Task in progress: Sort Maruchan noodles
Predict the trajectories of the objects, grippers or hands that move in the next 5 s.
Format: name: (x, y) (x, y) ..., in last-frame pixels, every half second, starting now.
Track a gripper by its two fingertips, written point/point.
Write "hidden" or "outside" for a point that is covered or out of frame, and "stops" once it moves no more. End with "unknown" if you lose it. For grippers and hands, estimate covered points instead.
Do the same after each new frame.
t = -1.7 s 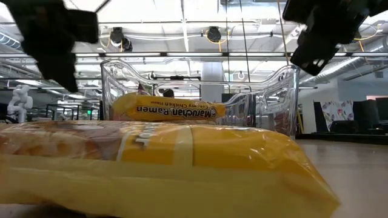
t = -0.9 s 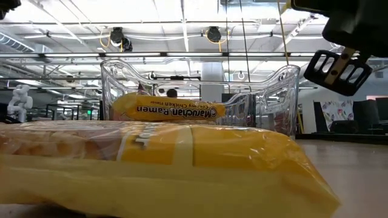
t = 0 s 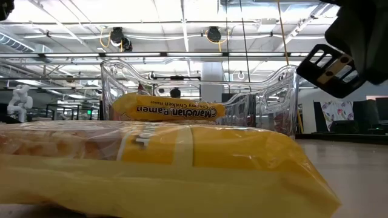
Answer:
yellow Maruchan ramen packet: (152, 168) (152, 168) (152, 168) (152, 168) (147, 167) (141, 166) (135, 165) (124, 166) (111, 168) (85, 156) (86, 147)
robot's right gripper: (368, 67)/(368, 67) (341, 48)/(326, 71) (256, 12)/(251, 46) outside outside (355, 75)/(316, 109) (287, 109)/(268, 128) (257, 143)/(243, 156) (252, 169)/(238, 176) (198, 141)/(198, 142) (193, 115)/(193, 115)

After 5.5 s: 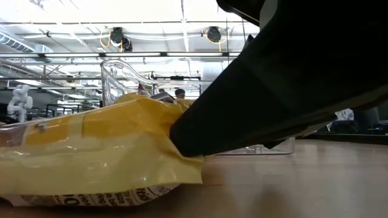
yellow Maruchan ramen packet: (88, 152) (91, 155) (91, 155) (91, 154) (90, 153) (88, 150) (86, 148) (85, 146) (87, 141) (93, 134) (94, 135)
robot's right gripper: (198, 116)/(198, 116) (203, 116)/(203, 116) (203, 115)/(203, 115) (203, 115)/(203, 115) (203, 115)/(203, 115) (198, 106)/(198, 106) (196, 106)/(196, 106) (194, 102)/(194, 102) (194, 102)/(194, 102) (188, 88)/(188, 88) (177, 93)/(177, 93)

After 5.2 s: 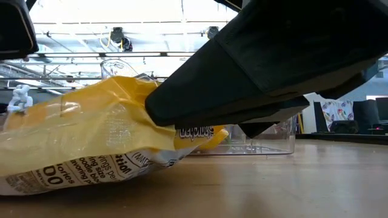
yellow Maruchan ramen packet: (94, 136) (94, 133) (94, 133) (92, 134) (88, 133) (80, 116) (71, 90) (90, 76) (123, 54) (154, 39) (203, 24)
robot's right gripper: (175, 93)/(175, 93) (175, 93)/(175, 93) (175, 94)/(175, 94) (175, 95)/(175, 95) (173, 90)/(173, 90) (170, 50)/(170, 50) (169, 11)/(168, 11) outside outside outside outside

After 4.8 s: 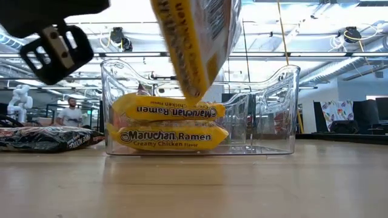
yellow Maruchan ramen packet: (195, 21) (214, 29) (227, 40) (246, 55) (257, 80) (265, 80) (276, 71) (278, 68) (280, 65) (282, 62) (283, 61)
robot's right gripper: outside outside outside outside (262, 32)/(262, 32) (279, 31)/(279, 31) (294, 29)/(294, 29) (307, 53)/(307, 53) (291, 29)/(291, 29) (286, 15)/(286, 15) (296, 12)/(296, 12)

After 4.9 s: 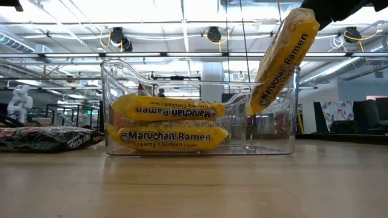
yellow Maruchan ramen packet: (283, 62) (284, 60) (267, 76) (254, 99) (255, 100) (256, 100) (267, 94) (267, 105) (266, 107) (265, 107) (259, 108)
clear plastic bin: (200, 112) (200, 112) (200, 112) (200, 112) (200, 112) (200, 112) (200, 112) (200, 112) (197, 112) (196, 112) (192, 112)
yellow Maruchan ramen packet: (168, 136) (168, 136) (168, 136) (168, 136) (168, 136) (168, 136) (168, 136) (168, 136) (165, 136) (163, 136) (159, 136)
robot's right gripper: (295, 12)/(295, 12) (296, 10)/(296, 10) (277, 29)/(277, 29) (272, 58)/(272, 58) (274, 57)/(274, 57) (272, 58)/(272, 58) (292, 44)/(292, 44) (299, 56)/(299, 56) (294, 70)/(294, 70) (291, 72)/(290, 73) (293, 69)/(285, 75)

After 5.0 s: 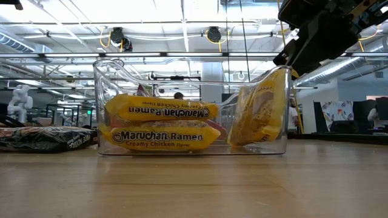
yellow Maruchan ramen packet: (259, 108) (242, 109) (232, 111) stops
robot's left gripper: outside outside outside outside (33, 20)/(33, 20) outside outside outside outside outside outside
robot's right gripper: (293, 69)/(285, 75) (281, 52)/(274, 59) (277, 39)/(270, 47) (276, 37)/(269, 45) outside/(247, 4) outside outside outside outside outside/(76, 3) (98, 1)/(101, 10)

